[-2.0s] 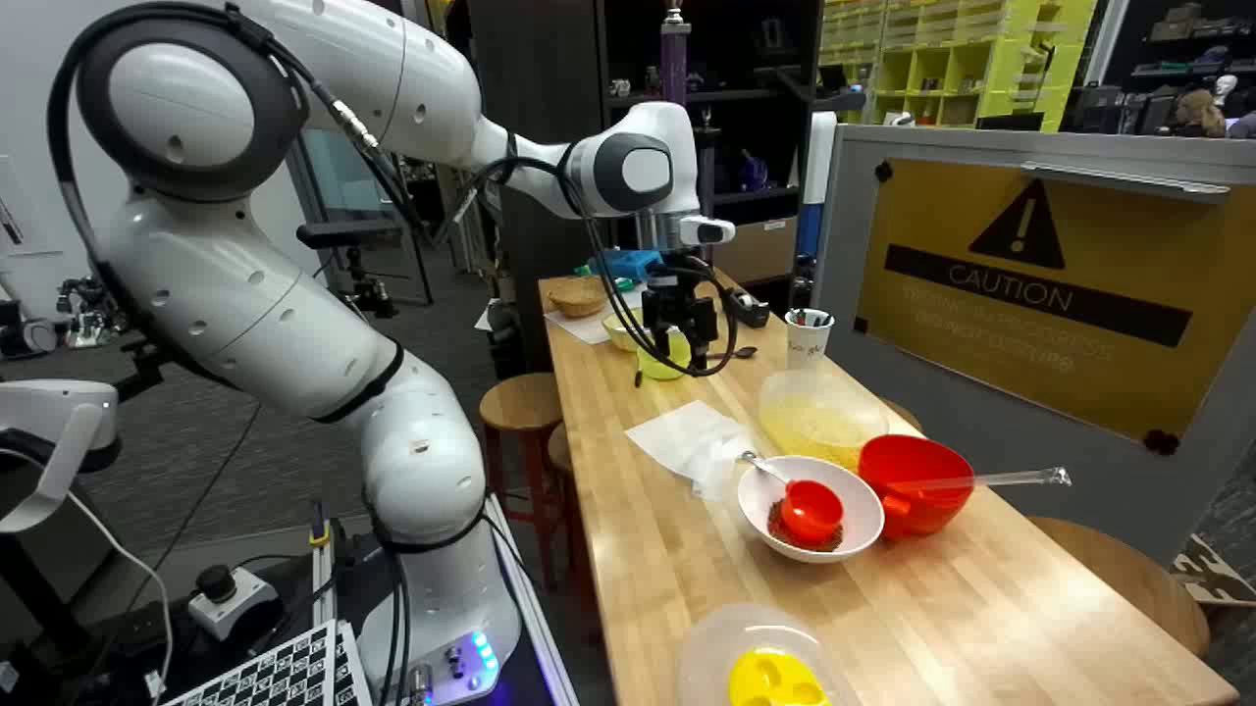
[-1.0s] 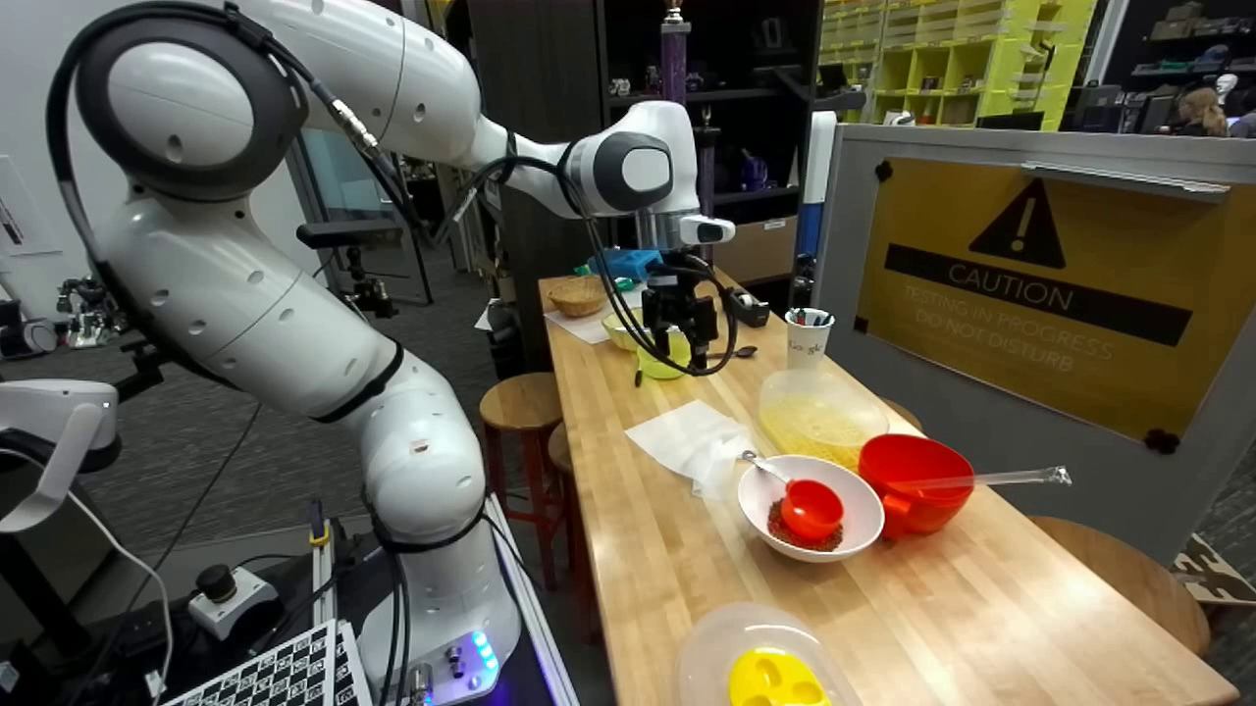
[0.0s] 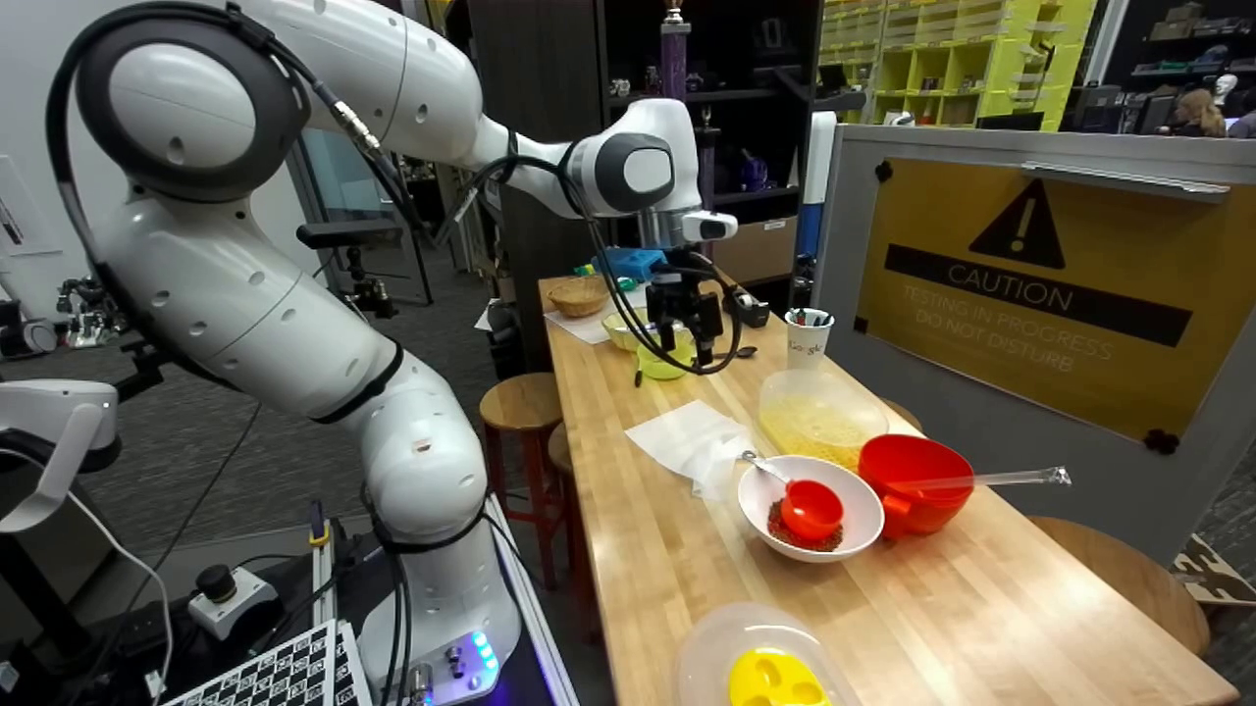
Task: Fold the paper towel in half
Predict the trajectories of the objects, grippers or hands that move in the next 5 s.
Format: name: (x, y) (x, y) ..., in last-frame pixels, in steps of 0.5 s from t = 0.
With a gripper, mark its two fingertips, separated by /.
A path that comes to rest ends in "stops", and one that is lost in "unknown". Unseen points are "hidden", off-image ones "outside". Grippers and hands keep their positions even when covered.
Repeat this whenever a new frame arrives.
gripper: (705, 363)/(671, 351) (702, 364)/(666, 352) (704, 381)/(668, 366) (675, 397)/(642, 379) (657, 407)/(628, 388) (632, 403)/(603, 387) (626, 406)/(597, 391) (619, 413)/(591, 395) (623, 417)/(598, 398) (641, 420)/(615, 401) (654, 431)/(627, 413)

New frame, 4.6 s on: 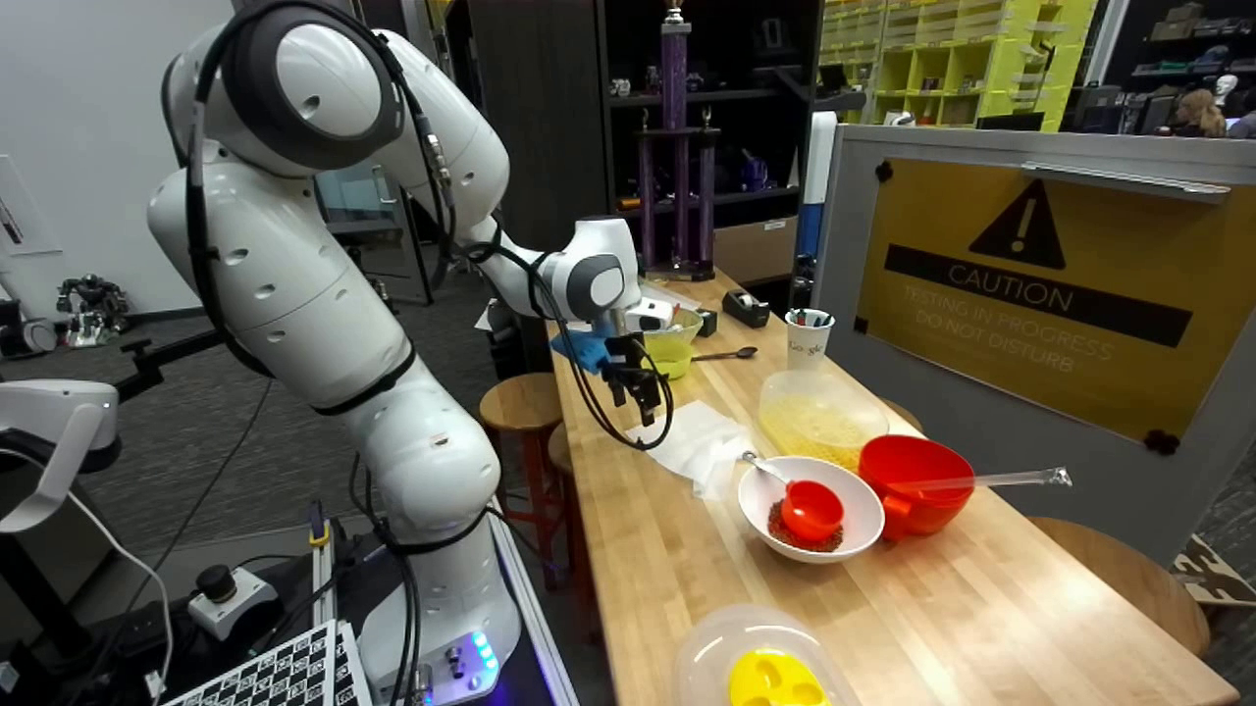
gripper: (647, 422)/(621, 404) (652, 432)/(626, 414) (649, 433)/(624, 415) (643, 437)/(618, 419) (639, 437)/(619, 422) (629, 431)/(624, 427) (628, 430)/(628, 430) (630, 429)/(630, 429) (634, 416)/(633, 415) (638, 420)/(625, 409) (640, 423)/(617, 404)

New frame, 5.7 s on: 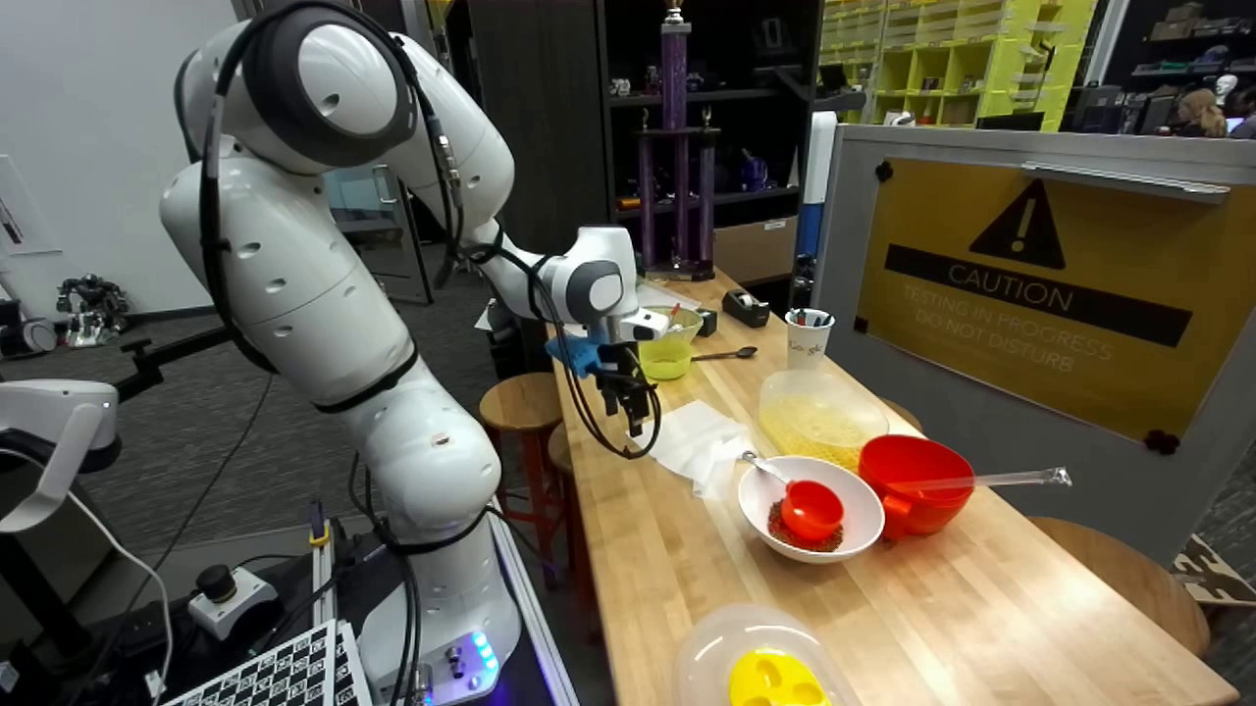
gripper: (636, 433)/(613, 414) (633, 440)/(611, 420) (636, 442)/(613, 421) (639, 440)/(616, 419) (639, 442)/(615, 421) (640, 440)/(616, 418) (642, 440)/(619, 416) (643, 440)/(623, 417) (640, 431)/(633, 423) stops

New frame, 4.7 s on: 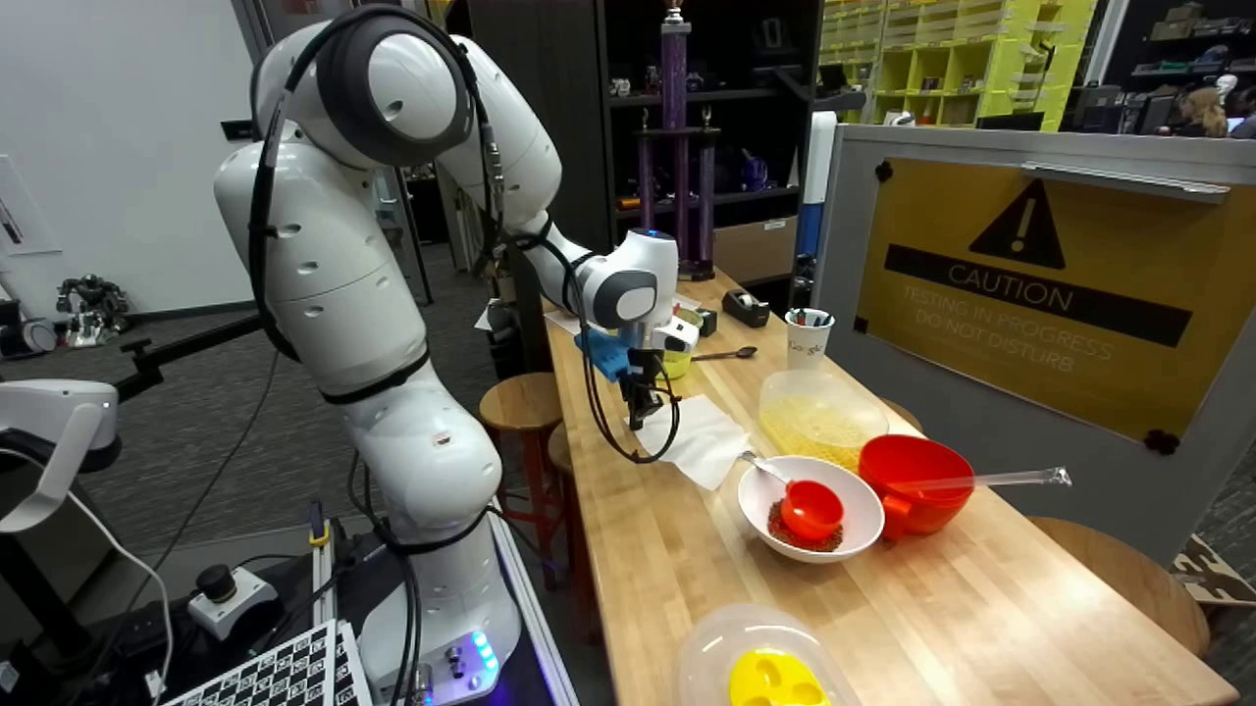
gripper: (636, 427)/(636, 426) (637, 423)/(636, 423) (638, 412)/(637, 411) (640, 403)/(640, 403) (657, 394)/(656, 394) (676, 397)/(675, 396) (690, 418)/(689, 418) (697, 437)/(696, 436) (690, 457)/(690, 457) (674, 481)/(674, 477) (676, 485)/(672, 462)

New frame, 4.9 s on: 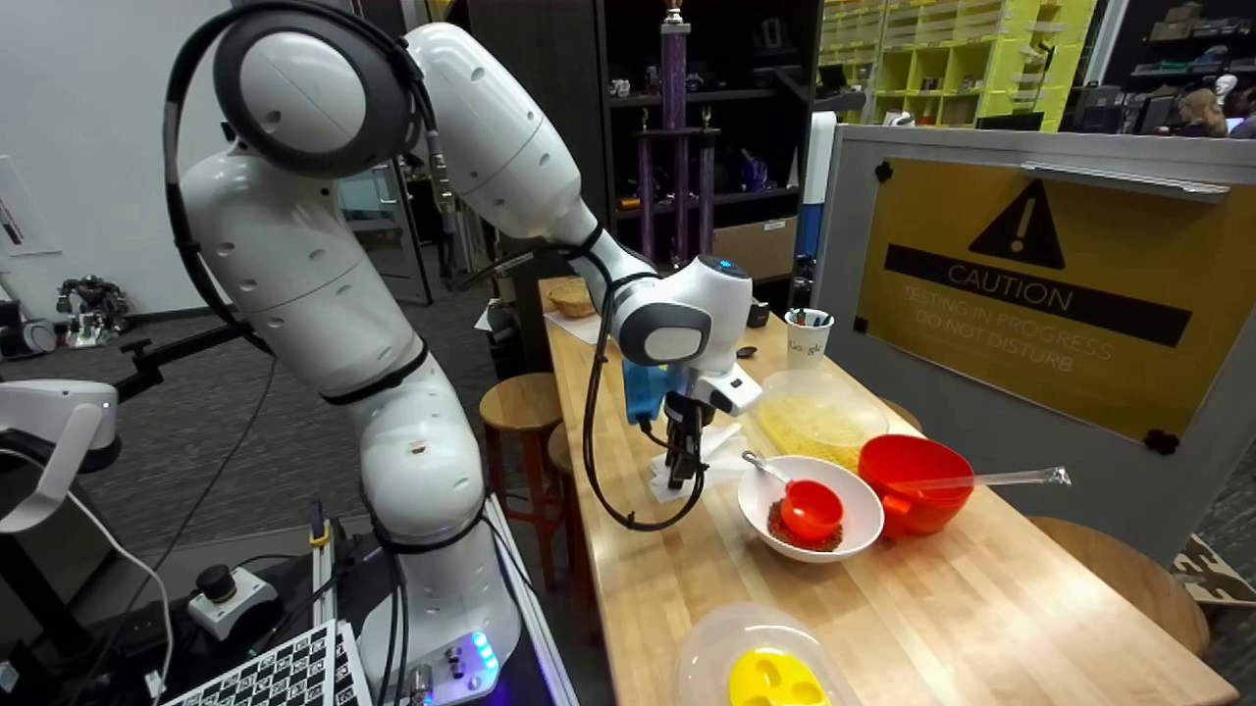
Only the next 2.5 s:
gripper: (675, 485)/(671, 465) (686, 464)/(677, 427) (681, 445)/(669, 410) stops

